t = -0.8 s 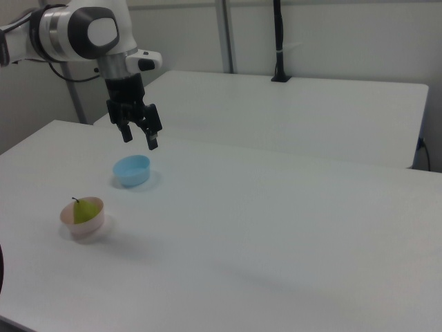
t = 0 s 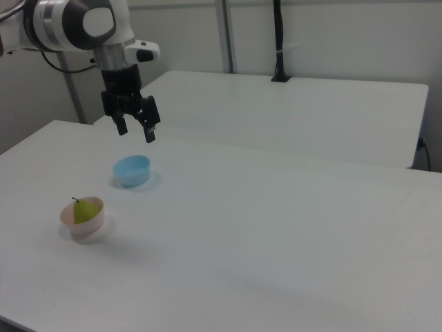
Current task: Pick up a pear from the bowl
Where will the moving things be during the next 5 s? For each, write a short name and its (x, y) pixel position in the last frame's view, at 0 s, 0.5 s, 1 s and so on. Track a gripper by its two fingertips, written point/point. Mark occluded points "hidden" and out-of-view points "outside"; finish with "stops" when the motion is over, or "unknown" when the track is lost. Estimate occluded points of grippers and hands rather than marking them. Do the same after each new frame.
green pear: (85, 212) (85, 212) (83, 212) (82, 212) (81, 211) (81, 208) (98, 185) (123, 178) (148, 200) (168, 216) (169, 217)
gripper: (151, 141)/(126, 135) (140, 147)/(112, 142) (100, 177)/(71, 173) (95, 205)/(67, 203) (94, 219)/(71, 218) (94, 218)/(74, 218) (98, 181)/(77, 180) (147, 182)/(125, 178) (173, 206)/(152, 202) (181, 223)/(158, 219) (183, 197)/(156, 194)

